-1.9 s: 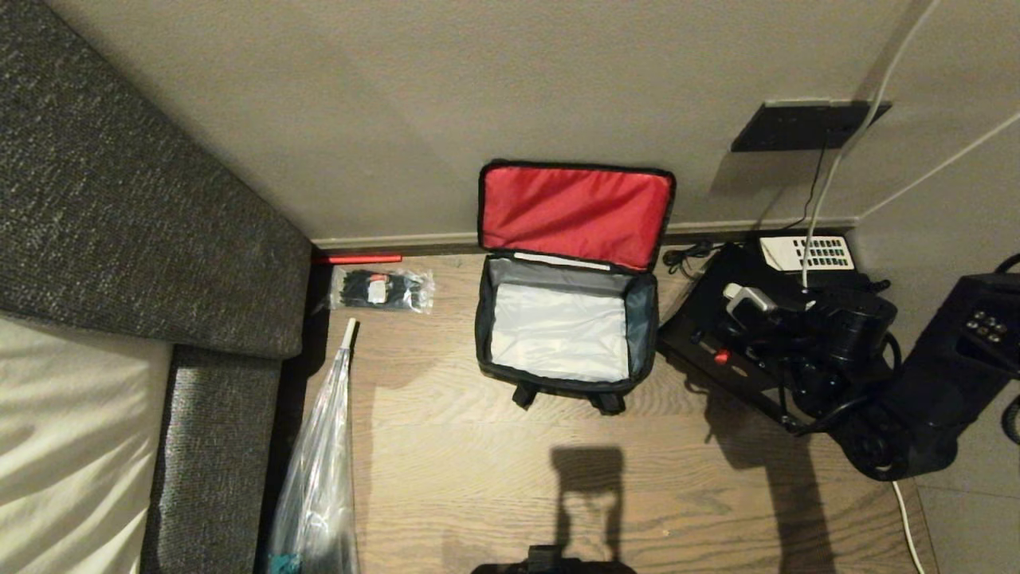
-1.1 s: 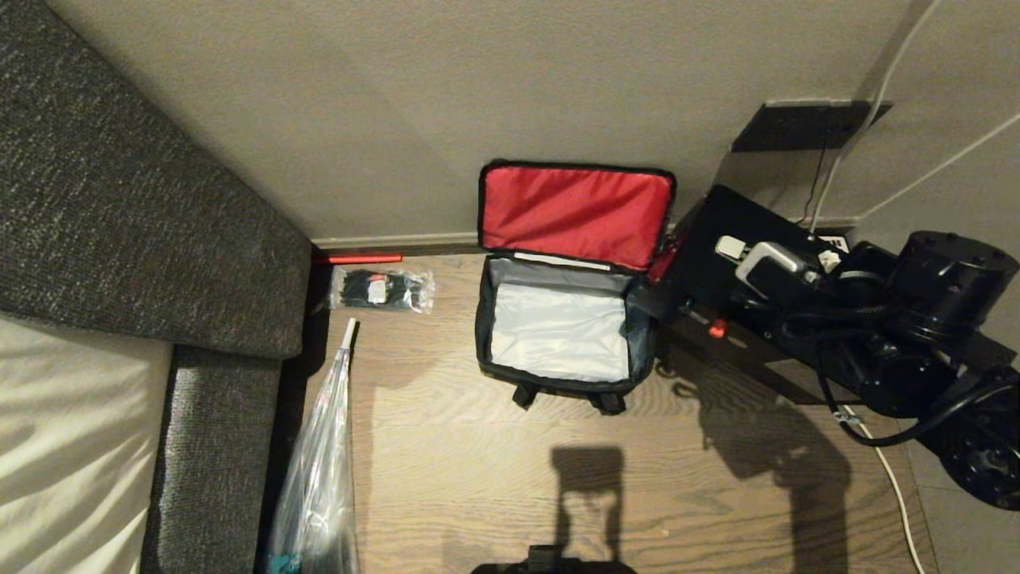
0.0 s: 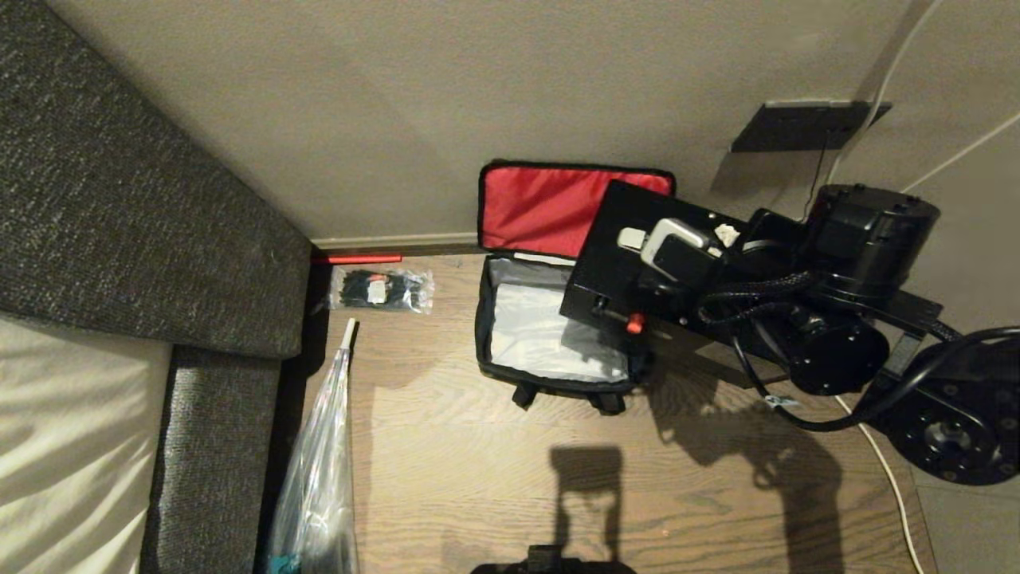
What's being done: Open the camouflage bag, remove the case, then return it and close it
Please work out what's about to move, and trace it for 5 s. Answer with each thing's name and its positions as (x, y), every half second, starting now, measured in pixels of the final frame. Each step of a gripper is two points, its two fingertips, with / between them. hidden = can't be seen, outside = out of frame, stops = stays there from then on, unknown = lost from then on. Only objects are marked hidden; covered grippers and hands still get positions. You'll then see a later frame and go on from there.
black case with handle: (658, 276) (623, 283) (589, 291) (559, 299) (551, 311) (563, 309) (564, 316) (560, 324) (554, 328) (561, 338) (561, 338)
robot's right gripper: (726, 210)/(732, 202) (662, 220)/(667, 212) (614, 225)/(618, 218) (578, 237)/(581, 230) (565, 252)/(568, 246) (582, 249)/(585, 242) (585, 255)/(588, 249) (571, 270)/(574, 264) (562, 270)/(563, 269) (566, 297)/(566, 296) (641, 352)/(654, 328)

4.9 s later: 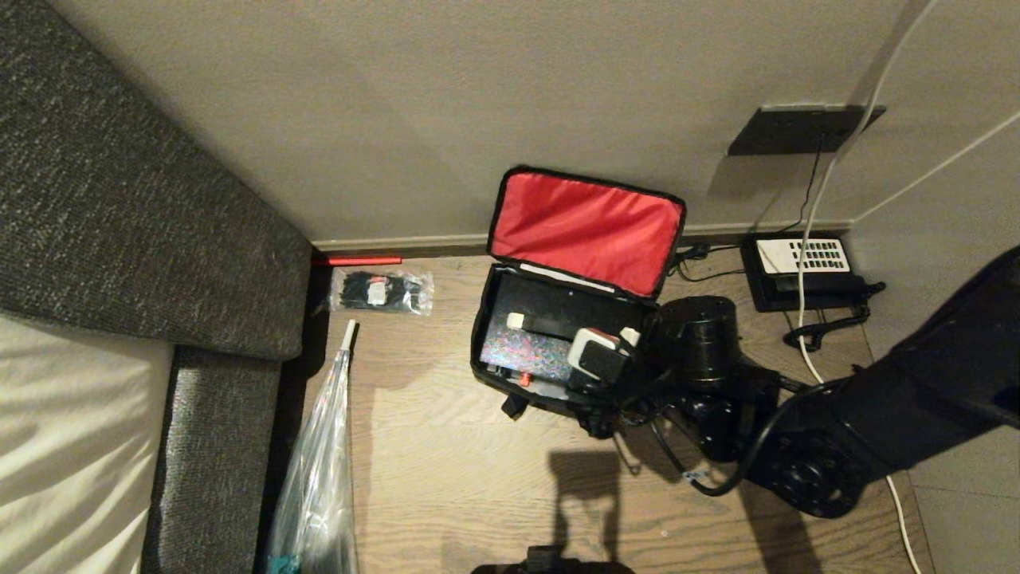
black case with handle: (561, 338) (561, 338) (561, 338) (561, 338) (561, 338) (561, 338) (561, 338) (561, 338) (561, 338) (562, 342) (564, 365)
camouflage bag with red lining: (575, 295) (575, 295) (575, 295) (575, 295) (575, 295) (575, 295) (575, 295) (575, 295) (575, 295) (576, 299) (579, 321)
robot's right gripper: (614, 332)/(619, 321) (750, 438)/(785, 384) (954, 567)/(995, 533) outside (1018, 562)/outside outside outside stops

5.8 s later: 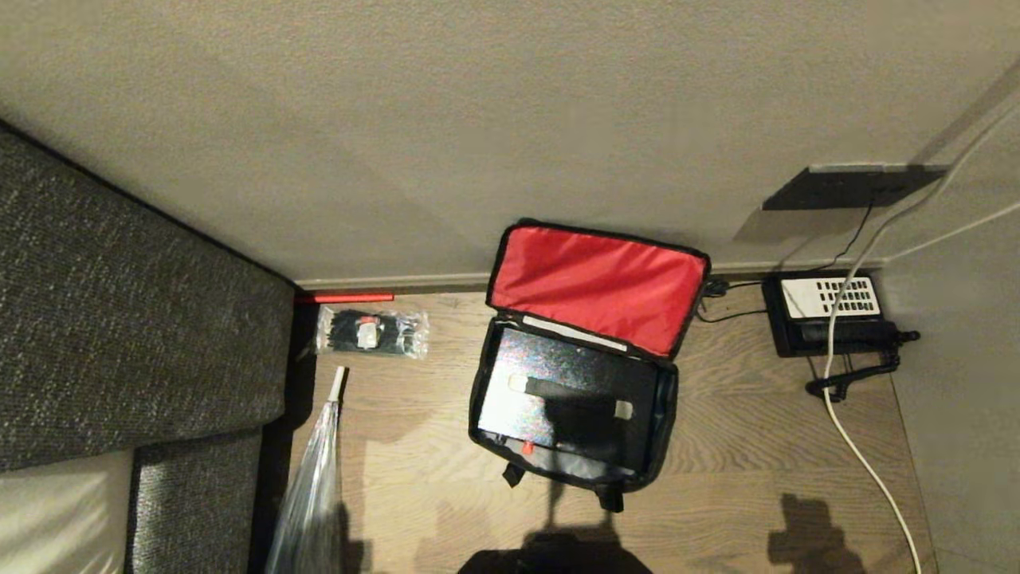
black case with handle: (569, 400) (571, 390) (574, 379) stops
camouflage bag with red lining: (585, 356) (593, 339) (601, 322) stops
robot's right gripper: outside outside outside outside outside outside (781, 270)/(782, 272) (757, 261)/(770, 288) (749, 230)/(753, 268) (723, 220)/(727, 258) (720, 215)/(721, 249)

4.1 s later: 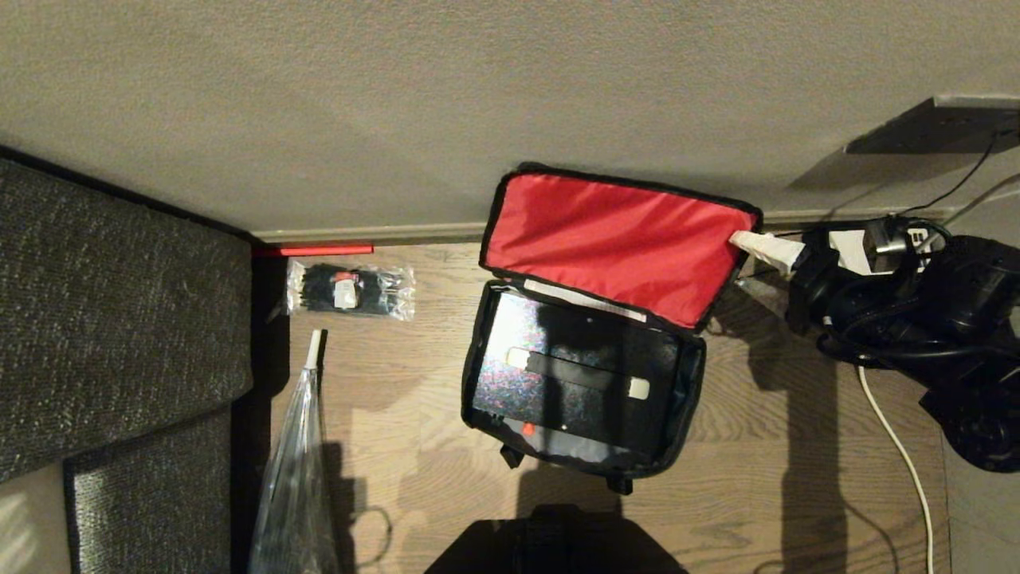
camouflage bag with red lining: (601, 322) (601, 322) (601, 322) (601, 330) (591, 358) (582, 377) stops
robot's right gripper: (742, 227)/(746, 265) (719, 217)/(722, 253) (725, 218)/(725, 245) (732, 269)/(732, 270) (726, 360)/(727, 360) (718, 418)/(729, 410) (737, 486)/(751, 463) (784, 490)/(783, 459) (831, 482)/(832, 482) (947, 524)/(948, 523) (1008, 555)/(1011, 554)

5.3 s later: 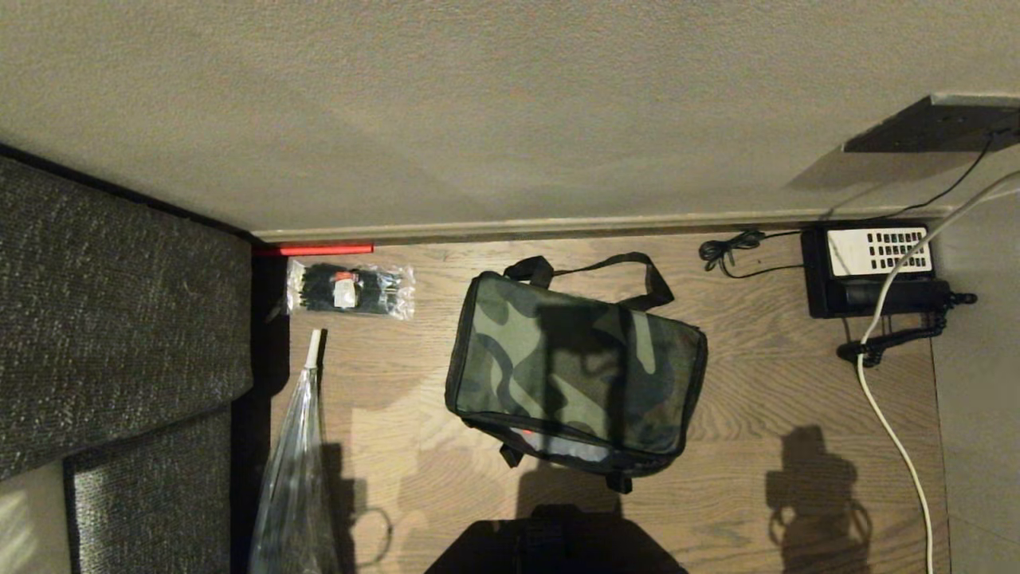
black case with handle: (574, 379) (574, 379) (572, 385) (571, 390) (569, 395) (566, 409) (562, 425) (561, 443) (559, 463) (559, 484) (558, 506)
camouflage bag with red lining: (577, 375) (577, 375) (574, 380) (572, 386) (569, 392) (566, 407) (562, 422) (561, 440) (559, 460) (559, 481) (558, 501)

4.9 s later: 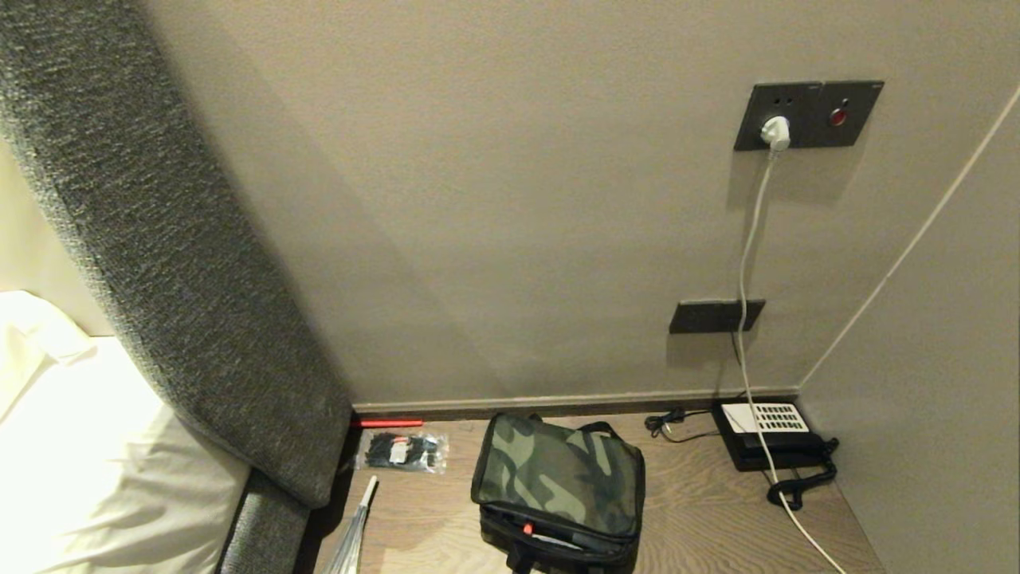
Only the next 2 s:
black case with handle: (558, 501) (558, 522) (558, 544) hidden hidden
camouflage bag with red lining: (558, 496) (558, 515) (558, 539) stops

